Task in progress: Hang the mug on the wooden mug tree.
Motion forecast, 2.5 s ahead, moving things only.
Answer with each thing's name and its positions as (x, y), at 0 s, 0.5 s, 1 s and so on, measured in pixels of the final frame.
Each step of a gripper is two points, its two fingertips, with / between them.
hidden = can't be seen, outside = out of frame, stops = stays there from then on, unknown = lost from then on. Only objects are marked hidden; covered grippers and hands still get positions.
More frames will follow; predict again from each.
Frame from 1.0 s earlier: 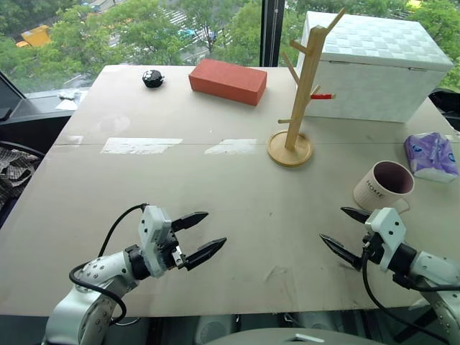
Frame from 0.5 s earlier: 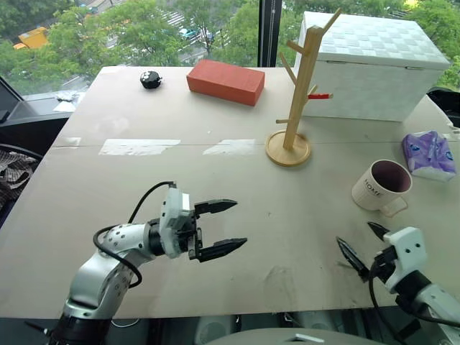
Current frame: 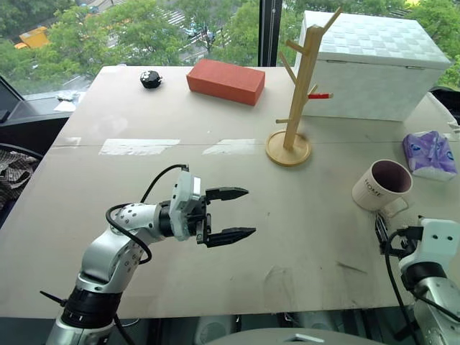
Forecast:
pale pink HOME mug: (382, 186) (381, 187) (363, 170) (332, 138) (317, 129) (309, 123)
left gripper: (249, 192)/(256, 229) (244, 190)/(256, 226) (230, 181)/(246, 213) (207, 170)/(228, 198) (195, 171)/(218, 198) (185, 172)/(210, 200)
right gripper: (419, 216)/(378, 213) (416, 200)/(393, 199) (390, 164)/(384, 168) (355, 121)/(351, 130) (345, 107)/(337, 120) (353, 106)/(340, 124)

